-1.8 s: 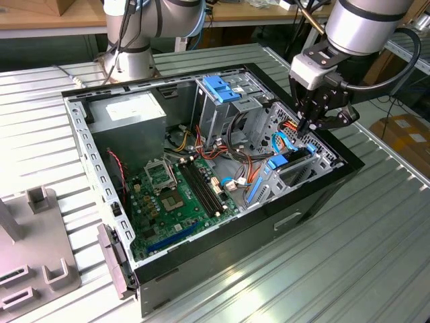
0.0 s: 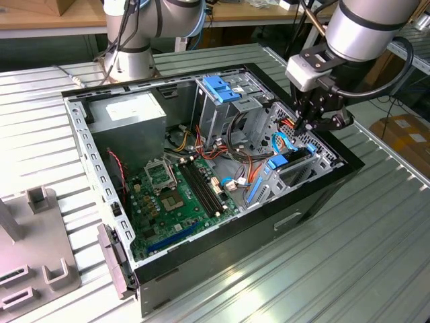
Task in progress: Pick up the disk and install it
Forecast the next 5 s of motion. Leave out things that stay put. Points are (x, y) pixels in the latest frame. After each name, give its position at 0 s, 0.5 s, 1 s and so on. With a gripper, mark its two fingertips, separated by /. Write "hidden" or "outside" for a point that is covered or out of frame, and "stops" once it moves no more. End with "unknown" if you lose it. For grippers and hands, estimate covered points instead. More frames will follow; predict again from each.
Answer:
black power connector with colored wires: (297, 129) (300, 133) (301, 136) (301, 139) (300, 140) (300, 142) (300, 143) stops
gripper: (301, 128)/(303, 130) (304, 133)/(306, 136) (307, 138)/(309, 141) (305, 139)/(307, 141) (304, 140)/(306, 142) (303, 141)/(305, 144) (302, 143)/(304, 146) (302, 145)/(304, 148) (301, 146)/(303, 148) (300, 145)/(305, 150) (303, 140)/(308, 145)

